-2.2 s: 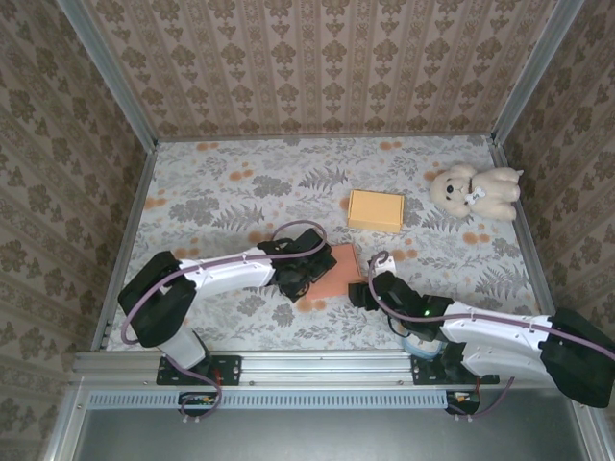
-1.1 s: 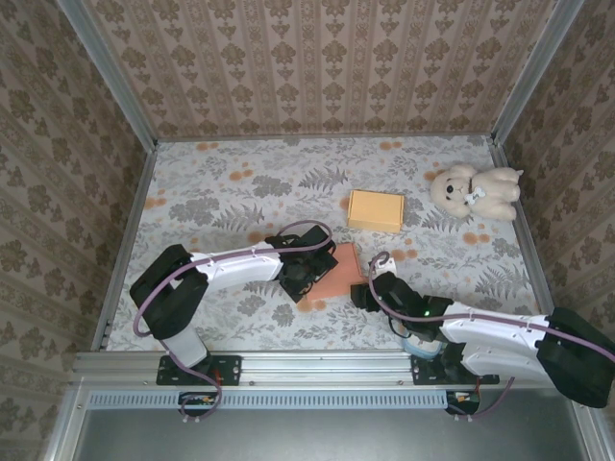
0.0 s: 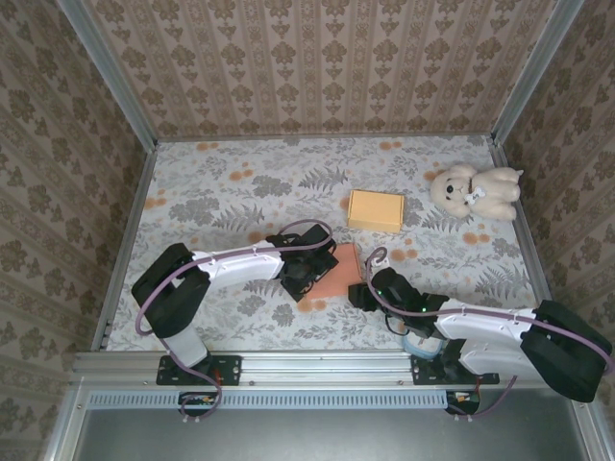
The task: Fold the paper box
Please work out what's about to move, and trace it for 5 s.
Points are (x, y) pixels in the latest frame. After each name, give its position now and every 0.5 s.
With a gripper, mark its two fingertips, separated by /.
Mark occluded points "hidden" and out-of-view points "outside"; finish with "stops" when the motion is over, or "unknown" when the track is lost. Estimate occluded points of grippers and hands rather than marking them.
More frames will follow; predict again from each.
pink paper box: (331, 271) (331, 271) (330, 268) (328, 263) (327, 259) (328, 258) (328, 258) (328, 261) (330, 261) stops
robot's left gripper: (304, 291)/(328, 268) (304, 290)/(328, 268) (305, 289)/(328, 267) (304, 284)/(327, 261) (306, 283)/(332, 263) (303, 254)/(334, 243) (305, 220)/(332, 222) (321, 234)/(343, 237) (328, 240)/(351, 244) (324, 240)/(346, 241) (304, 254)/(327, 253)
robot's right gripper: (350, 288)/(363, 285) (351, 287)/(362, 284) (349, 285)/(361, 280) (342, 277)/(360, 270) (341, 275)/(360, 268) (368, 264)/(369, 264) (369, 272)/(370, 272) (360, 264)/(361, 264) (359, 260)/(359, 260) (363, 260)/(363, 260) (362, 277)/(362, 277)

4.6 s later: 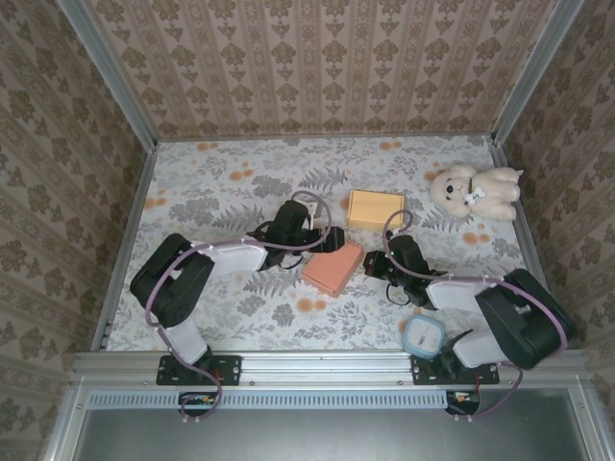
pink paper box: (332, 264) (332, 264) (332, 264) (332, 263) (331, 262) (330, 262) (330, 262) (325, 256) (320, 249) (307, 224) (302, 216)
robot's left gripper: (320, 237)/(342, 237) (303, 260)/(326, 260) (306, 268)/(331, 269) (305, 263)/(330, 262) (281, 245)/(306, 240) (276, 267)/(301, 263) (286, 272)/(311, 268) (298, 261)/(321, 256) (290, 244)/(313, 237) (278, 205)/(301, 196) (273, 211)/(294, 200)
robot's right gripper: (365, 259)/(366, 259) (358, 284)/(358, 284) (352, 297)/(352, 297) (334, 289)/(334, 289) (332, 281)/(336, 281) (346, 247)/(366, 246) (345, 250)/(364, 248) (345, 256)/(359, 256) (338, 251)/(351, 251) (320, 229)/(332, 230) (313, 210)/(328, 212)

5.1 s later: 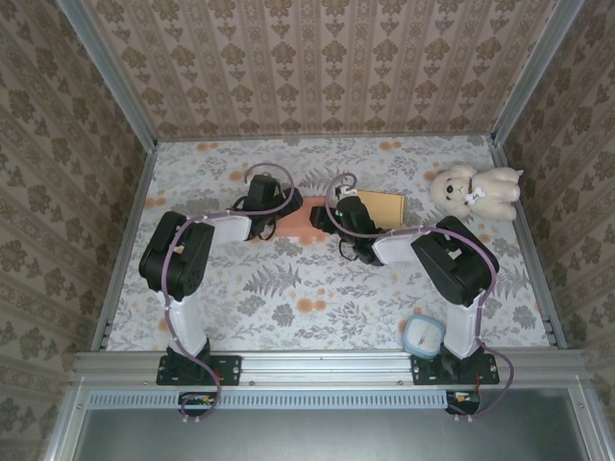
robot's left gripper: (273, 209)/(295, 198) (246, 198)/(274, 186) (178, 230)/(210, 215) (151, 255)/(183, 239) (173, 239)/(205, 232) (182, 216)/(215, 213) stops
robot's right gripper: (314, 210)/(330, 212) (341, 204)/(361, 205) (416, 215)/(453, 222) (440, 226)/(475, 234) (426, 217)/(458, 223) (411, 206)/(444, 207) stops

